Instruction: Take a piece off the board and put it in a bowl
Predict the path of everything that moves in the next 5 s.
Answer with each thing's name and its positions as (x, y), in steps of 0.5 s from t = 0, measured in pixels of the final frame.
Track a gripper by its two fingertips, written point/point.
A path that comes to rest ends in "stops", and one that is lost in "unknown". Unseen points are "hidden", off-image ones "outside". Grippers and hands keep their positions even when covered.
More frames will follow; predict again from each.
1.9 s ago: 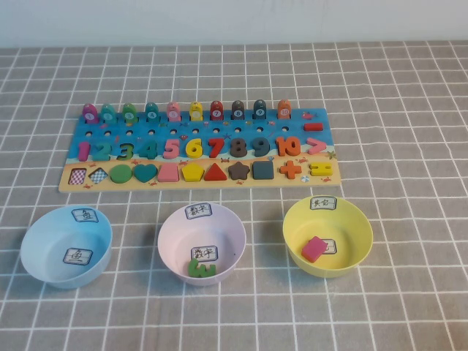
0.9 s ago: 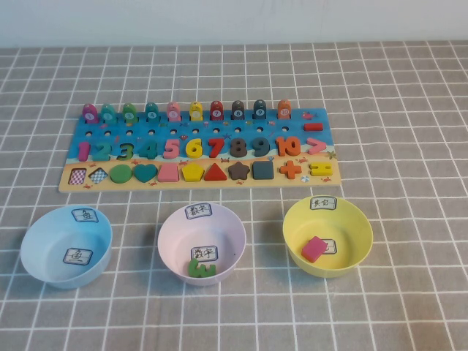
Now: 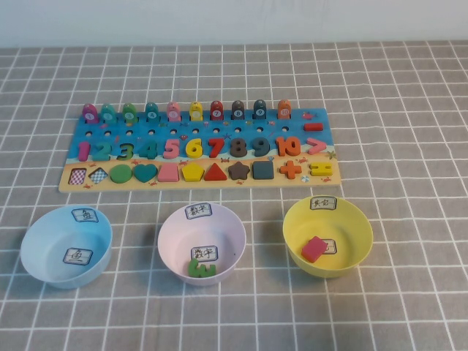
robot's right gripper: outside (388, 167)/(388, 167) (299, 122)/(304, 120) (290, 105)/(313, 101) (299, 116)/(322, 110) (289, 96)/(313, 91) (279, 104)/(302, 95) (279, 106)/(302, 98) (278, 99)/(301, 92) (275, 98)/(297, 92) (274, 101)/(296, 97)

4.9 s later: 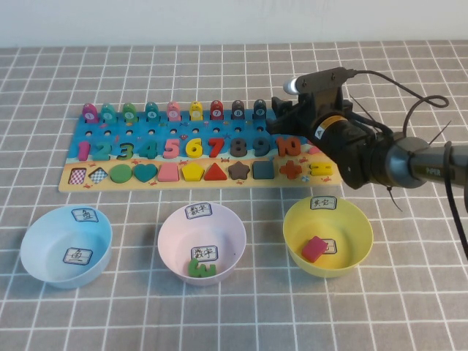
orange fish piece: hidden hidden hidden (284, 110) hidden hidden hidden hidden (304, 67) (234, 125) (146, 162)
robot's right gripper: (276, 102)/(298, 97) (275, 100)/(297, 96) (273, 100)/(295, 95) (273, 104)/(295, 101) (276, 103)/(292, 101) (278, 103)/(290, 101) (278, 98)/(290, 97) (279, 71)/(292, 69) (299, 56)/(313, 56) (221, 116)/(234, 114) (131, 152)/(143, 145)

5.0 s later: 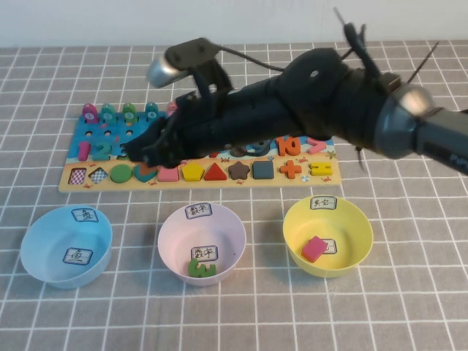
orange fish piece: (146, 162) (69, 211) hidden hidden hidden hidden hidden (85, 256) (81, 258) stops
robot's right gripper: (131, 152)/(143, 145) (51, 201)/(63, 191) (47, 254)/(57, 241) (60, 257)/(66, 241) (66, 254)/(72, 238) (67, 250)/(73, 234) (71, 249)/(76, 234) (73, 253)/(80, 231) (68, 247)/(75, 221) (154, 154)/(156, 152) (315, 75)/(315, 75)

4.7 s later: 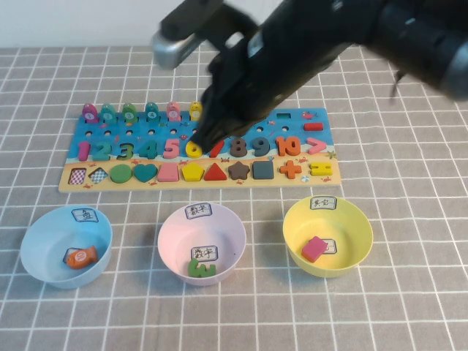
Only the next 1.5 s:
robot's right gripper: (206, 131)/(207, 131) (374, 24)/(374, 23) outside outside

